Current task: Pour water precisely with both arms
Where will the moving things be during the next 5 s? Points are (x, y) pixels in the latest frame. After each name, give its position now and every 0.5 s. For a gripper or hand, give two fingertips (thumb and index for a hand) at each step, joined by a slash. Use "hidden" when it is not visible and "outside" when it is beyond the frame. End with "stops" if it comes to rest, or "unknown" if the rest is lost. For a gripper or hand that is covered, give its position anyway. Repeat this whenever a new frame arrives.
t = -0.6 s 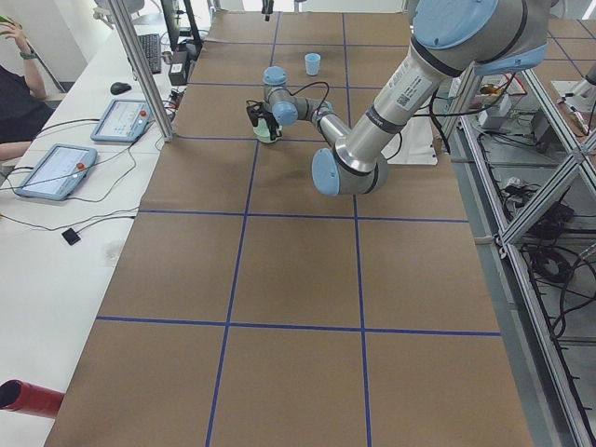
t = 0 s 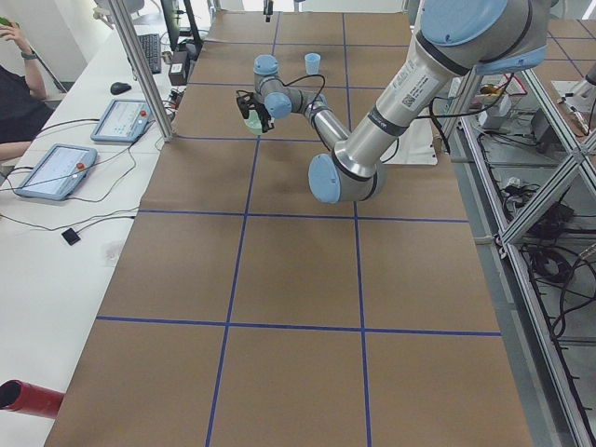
pale green bowl: (257, 122) (269, 160) (280, 197) (285, 227) (284, 249) (282, 271) stops
thin rod with green handle: (4, 21) (5, 21) (7, 20) (7, 21) (7, 25) (7, 28) (26, 49) (36, 59) (38, 61) (39, 59) (37, 55)
person's hand: (9, 26)/(1, 27) (12, 25)/(2, 28) (15, 24)/(4, 29) (15, 25)/(4, 31) (13, 29)/(3, 32) (11, 33)/(2, 34) (27, 49)/(32, 48) (32, 59)/(43, 56) (32, 60)/(44, 57) (34, 59)/(48, 55) (34, 54)/(49, 51)
robot's left gripper: (267, 137)/(266, 137) (274, 184)/(274, 184) (285, 224)/(285, 223) (292, 236)/(292, 235) (284, 262)/(284, 262) (281, 282)/(281, 279) (276, 284)/(277, 265) (254, 285)/(260, 258) (216, 295)/(229, 265) (230, 315)/(242, 283) (248, 332)/(258, 299)
robot's right gripper: (269, 23)/(267, 16) (276, 22)/(274, 15) (279, 21)/(276, 14) (278, 21)/(276, 14) (277, 20)/(275, 13) (277, 20)/(275, 13) (277, 20)/(274, 13) (279, 20)/(276, 13) (280, 15)/(278, 8) (282, 7)/(281, 1) (284, 3)/outside

